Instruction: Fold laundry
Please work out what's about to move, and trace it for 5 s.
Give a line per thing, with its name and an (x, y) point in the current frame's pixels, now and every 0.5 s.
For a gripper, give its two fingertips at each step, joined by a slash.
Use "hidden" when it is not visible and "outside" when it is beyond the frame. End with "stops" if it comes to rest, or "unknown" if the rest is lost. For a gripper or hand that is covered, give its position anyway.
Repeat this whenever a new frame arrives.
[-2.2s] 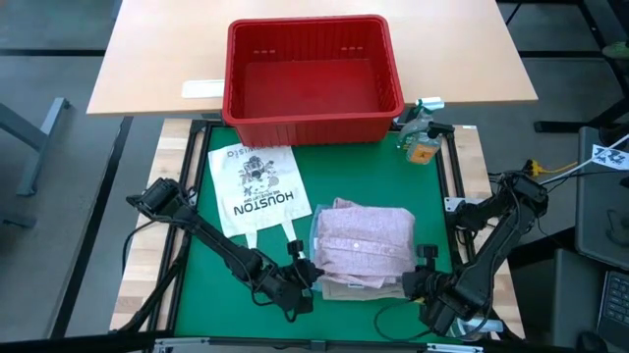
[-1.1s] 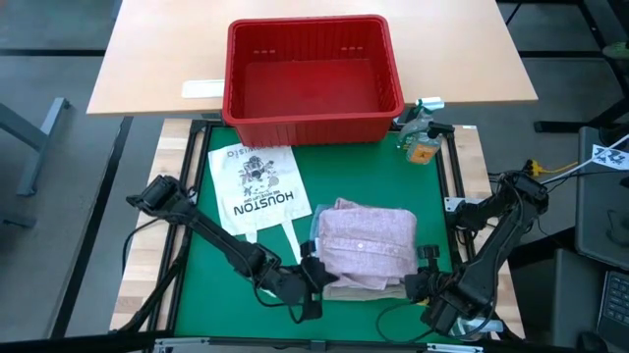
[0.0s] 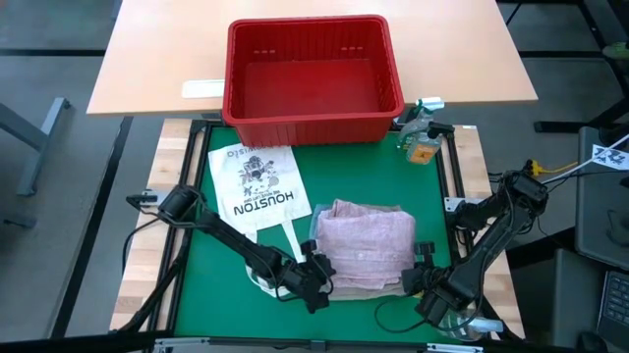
robot's left gripper: (333, 273)/(333, 273) (333, 274)/(333, 274) (341, 274)/(341, 275) (359, 240)/(359, 240) (355, 218)/(355, 218) (336, 216)/(336, 216) (338, 216)/(338, 216) (338, 216)/(338, 216) (344, 214)/(346, 218) (357, 207)/(359, 212) (308, 183)/(309, 189)
robot's right gripper: (416, 273)/(416, 272) (420, 276)/(420, 274) (437, 284)/(435, 272) (419, 254)/(418, 242) (407, 225)/(409, 215) (403, 222)/(405, 213) (403, 223)/(405, 214) (403, 223)/(404, 214) (403, 224)/(405, 214) (404, 223)/(406, 213) (407, 207)/(409, 195)

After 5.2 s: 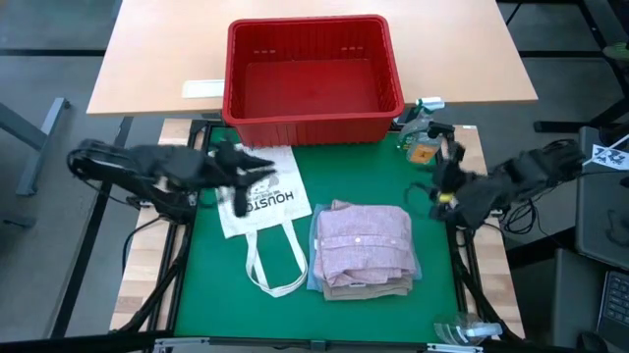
robot's left gripper: (280, 167)/(281, 173) (215, 124)/(215, 129) (199, 121)/(200, 126) (196, 136)/(196, 137) (180, 143)/(180, 143) (178, 146)/(178, 146) (178, 153)/(178, 153) (198, 168)/(198, 168) (197, 167)/(197, 167) (197, 157)/(197, 158) (201, 120)/(201, 120)
robot's right gripper: (411, 187)/(414, 174) (429, 142)/(436, 130) (439, 124)/(445, 114) (439, 130)/(442, 124) (438, 140)/(439, 139) (407, 142)/(407, 141) (392, 157)/(392, 157) (406, 153)/(406, 153) (426, 146)/(426, 146) (434, 131)/(435, 130) (433, 131)/(433, 130)

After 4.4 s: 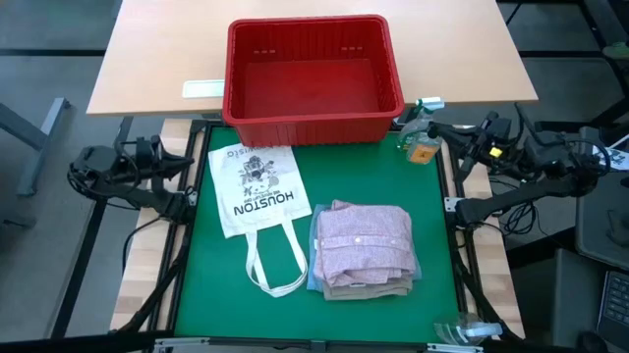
robot's left gripper: (197, 163)/(197, 163) (200, 126)/(200, 126) (229, 106)/(229, 106) (295, 89)/(295, 89) (317, 86)/(317, 86) (313, 90)/(313, 90) (312, 89)/(312, 89) (311, 87)/(311, 87) (271, 110)/(271, 110) (230, 166)/(230, 166) (195, 184)/(195, 184)
robot's right gripper: (435, 132)/(435, 131) (433, 131)/(433, 130) (430, 132)/(430, 132) (416, 141)/(417, 141) (412, 148)/(412, 147) (412, 148)/(413, 148) (412, 149)/(413, 148) (415, 148)/(415, 148) (426, 147)/(426, 146) (424, 159)/(424, 159) (441, 152)/(441, 152)

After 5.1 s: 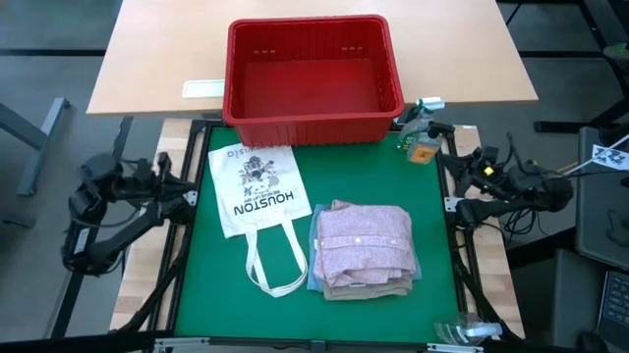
robot's left gripper: (197, 185)/(197, 185) (221, 186)/(221, 186) (241, 186)/(241, 186) (242, 185)/(242, 185) (242, 185)/(242, 185) (240, 208)/(240, 208) (247, 195)/(247, 195) (247, 190)/(247, 190) (249, 185)/(249, 185) (241, 156)/(241, 156) (245, 167)/(245, 167)
robot's right gripper: (438, 155)/(438, 155) (411, 172)/(411, 172) stops

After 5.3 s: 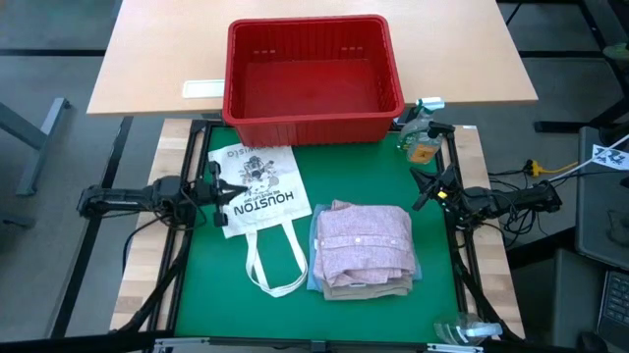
robot's right gripper: (410, 169)/(410, 169) (410, 169)/(410, 169) (409, 169)/(409, 169) (409, 169)/(409, 169) (397, 187)/(397, 187) (394, 198)/(394, 197) stops

